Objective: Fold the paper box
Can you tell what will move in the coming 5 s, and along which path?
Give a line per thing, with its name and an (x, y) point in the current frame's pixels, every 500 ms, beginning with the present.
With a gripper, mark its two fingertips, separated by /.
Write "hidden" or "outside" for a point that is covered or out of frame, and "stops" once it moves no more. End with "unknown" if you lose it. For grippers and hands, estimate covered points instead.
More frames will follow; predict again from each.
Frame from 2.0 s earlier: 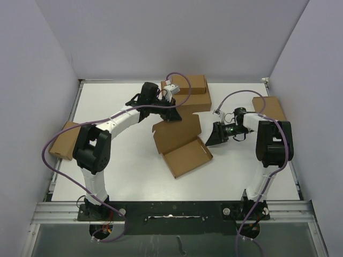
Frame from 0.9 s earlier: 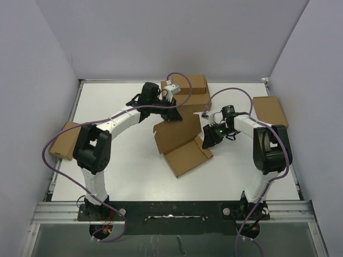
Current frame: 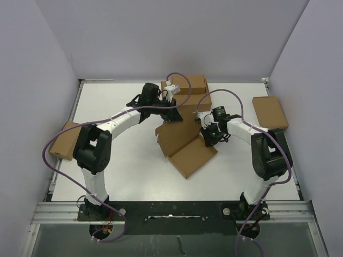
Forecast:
brown paper box with hinged lid: (186, 144) (186, 144) (186, 145) (190, 143) (196, 139) stops
white marker with green cap: (161, 131) (161, 131) (161, 131) (161, 131) (161, 131) (161, 131) (161, 131) (161, 131) (161, 131) (157, 133) (158, 138)
robot's left gripper: (182, 119)/(183, 120) (182, 119)/(183, 120) (183, 120)/(183, 120) (189, 116)/(189, 117) (197, 104)/(203, 108) (156, 112)/(168, 117) (154, 131)/(162, 132) (157, 130)/(164, 131) (157, 134)/(162, 134) (156, 134)/(158, 134) (149, 140)/(151, 140)
robot's right gripper: (207, 145)/(208, 144) (208, 144)/(209, 143) (206, 142)/(211, 138) (215, 135)/(220, 130) (219, 132)/(224, 127) (221, 130)/(226, 125) stops

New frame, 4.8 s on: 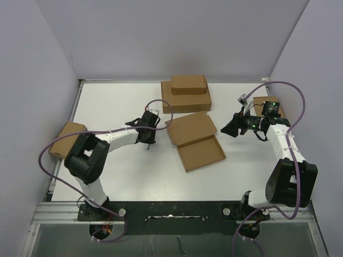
brown paper box with hinged lid: (196, 141) (196, 141) (196, 141) (196, 141) (196, 141) (196, 141) (196, 141) (196, 141) (194, 144) (191, 148) (190, 149)
white marker with green cap: (152, 138) (173, 137) (196, 144) (200, 153) (198, 151) (197, 151) (197, 151) (197, 151) (195, 155) (190, 161) (188, 162)
robot's left gripper: (149, 140)/(151, 141) (166, 138)/(168, 138) (194, 147)/(195, 147) (193, 149)/(198, 152) (186, 146)/(194, 150) (154, 136)/(169, 135) (161, 132)/(168, 128) (166, 130)/(170, 128) (169, 130)/(170, 129) stops
robot's right gripper: (222, 130)/(227, 125) (221, 130)/(227, 125) (222, 130)/(228, 125) (222, 130)/(228, 125) (223, 130)/(229, 125) (222, 130)/(228, 125) (222, 130)/(227, 125) (222, 130)/(227, 125) (222, 130)/(227, 126) (219, 133)/(223, 129) (214, 137)/(218, 136)

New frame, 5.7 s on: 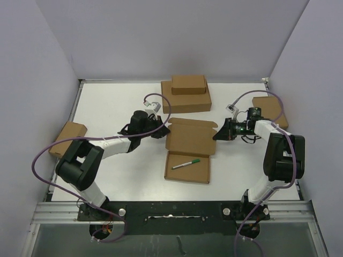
brown paper box with hinged lid: (190, 150) (192, 144) (191, 131) (190, 127) (189, 126) (189, 127) (192, 127) stops
white marker with green cap: (186, 164) (190, 159) (189, 147) (195, 152) (194, 151) (194, 152) (196, 152) (198, 152) stops
robot's left gripper: (169, 131)/(170, 131) (170, 128)/(171, 128) (169, 114)/(170, 114) (169, 112)/(170, 112) (168, 113)/(169, 113) (168, 113)/(169, 114) (171, 114)/(172, 114) (171, 115)/(172, 115) stops
robot's right gripper: (213, 138)/(213, 138) (213, 130)/(214, 130) (212, 117)/(213, 116) (210, 113)/(211, 112) (209, 115)/(210, 114) (208, 117)/(210, 117) (208, 119)/(216, 113) (215, 112)/(226, 100) (218, 114)/(225, 106) (216, 114)/(221, 109) (214, 112)/(215, 111)

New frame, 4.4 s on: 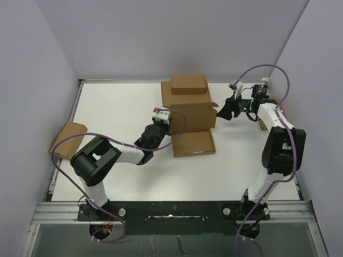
brown paper box with hinged lid: (193, 129) (194, 129) (194, 129) (194, 129) (193, 129) (193, 129) (192, 128) (190, 127) (187, 124) (183, 120) (181, 121)
white marker with green cap: (199, 153) (199, 153) (199, 153) (199, 153) (199, 153) (198, 153) (197, 152) (196, 151) (194, 148) (191, 142) (187, 140)
robot's left gripper: (170, 117)/(171, 117) (170, 117)/(172, 117) (170, 118)/(174, 119) (151, 113)/(160, 115) (160, 116)/(168, 118) (166, 119)/(172, 120) (166, 114)/(171, 116) (169, 113)/(170, 113) (164, 109)/(165, 109) (159, 110)/(160, 110) (156, 112)/(157, 112)
robot's right gripper: (217, 115)/(222, 110) (214, 112)/(216, 110) (214, 114)/(215, 113) (215, 114)/(216, 113) (215, 114)/(215, 113) (215, 114)/(215, 113) (215, 114)/(215, 113) (214, 114)/(214, 113) (206, 109)/(207, 108) (199, 101)/(200, 101) (196, 106)/(197, 105)

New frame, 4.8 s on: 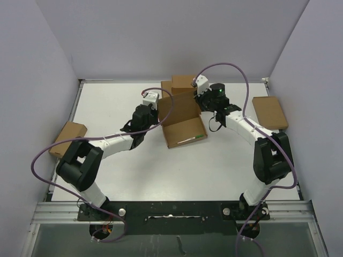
brown paper box with hinged lid: (182, 119) (180, 123) (178, 127) (178, 131) (178, 135) (179, 139) (179, 141) (178, 143) (178, 142) (177, 140) (173, 139)
white marker with green cap: (190, 139) (183, 140) (181, 142) (180, 145) (180, 147) (180, 147) (180, 147) (180, 149) (179, 148) (177, 146) (173, 145)
robot's left gripper: (157, 111)/(158, 111) (156, 113)/(157, 114) (156, 117)/(157, 117) (156, 121)/(157, 121) (157, 127)/(158, 127) (157, 131)/(158, 131) (157, 135)/(158, 135) (157, 137)/(158, 137) (156, 137)/(158, 137) (154, 136)/(155, 136) (148, 135)/(150, 135)
robot's right gripper: (196, 101)/(197, 100) (195, 107)/(196, 106) (195, 111)/(196, 111) (195, 116)/(196, 116) (196, 121)/(197, 121) (196, 126)/(197, 126) (196, 129)/(198, 128) (196, 132)/(197, 131) (195, 131)/(197, 131) (192, 127)/(194, 126) (186, 123)/(187, 123)

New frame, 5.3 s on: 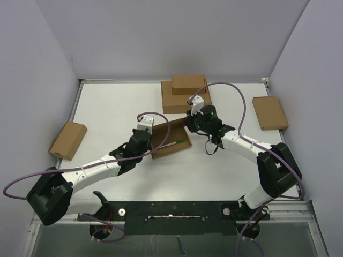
brown paper box with hinged lid: (171, 138) (170, 139) (170, 140) (170, 143) (171, 145) (175, 145) stops
white marker with green cap: (171, 144) (170, 145) (170, 146) (172, 147) (172, 148) (176, 150) (179, 153) stops
robot's left gripper: (147, 135)/(148, 135) (147, 136)/(148, 136) (147, 137)/(148, 137) (148, 138)/(149, 138) (149, 140)/(150, 140) (153, 142)/(154, 143) (150, 143)/(153, 145) (150, 133)/(156, 136) (141, 151)/(149, 155) (144, 148)/(153, 153) (147, 144)/(153, 147)
robot's right gripper: (184, 122)/(186, 122) (184, 124)/(185, 123) (184, 127)/(186, 126) (186, 130)/(188, 129) (188, 138)/(189, 137) (188, 144)/(190, 143) (189, 145)/(191, 143) (191, 143)/(193, 141) (203, 137)/(208, 127) (198, 134)/(199, 120) (195, 129)/(196, 117)

